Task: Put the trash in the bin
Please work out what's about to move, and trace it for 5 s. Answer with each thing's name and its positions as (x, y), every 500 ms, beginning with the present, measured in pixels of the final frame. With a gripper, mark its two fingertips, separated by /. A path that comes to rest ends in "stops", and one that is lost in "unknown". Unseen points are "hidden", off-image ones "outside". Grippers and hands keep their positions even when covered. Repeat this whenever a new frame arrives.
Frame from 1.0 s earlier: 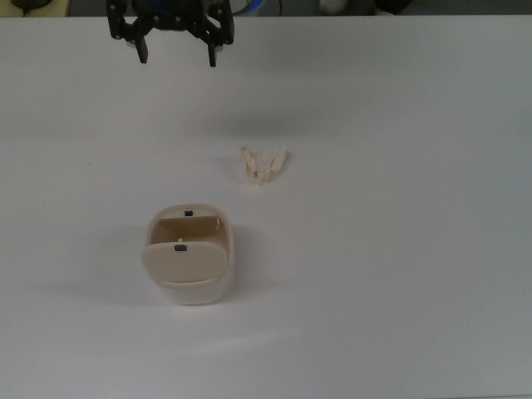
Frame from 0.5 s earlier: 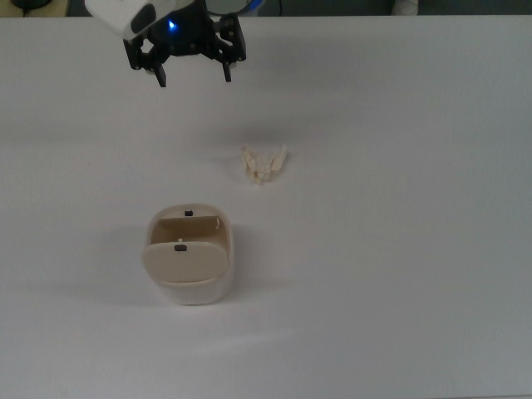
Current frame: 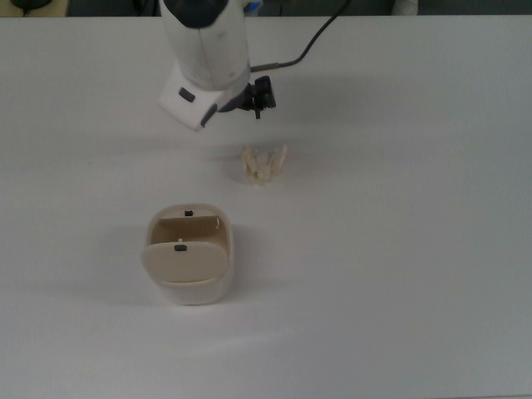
crumpled white tissue: (263, 165) (263, 165) (254, 164) (232, 164) (184, 185) hidden hidden hidden hidden hidden hidden
black two-finger gripper: (200, 122)/(258, 118) (219, 150)/(262, 150) (224, 156)/(248, 156) (208, 155)/(216, 154) (163, 172)/(169, 170) (165, 202)/(191, 201) (141, 166)/(197, 164) (110, 85)/(179, 84) (87, 37)/(159, 40) (88, 31)/(160, 35) (88, 31)/(160, 35)

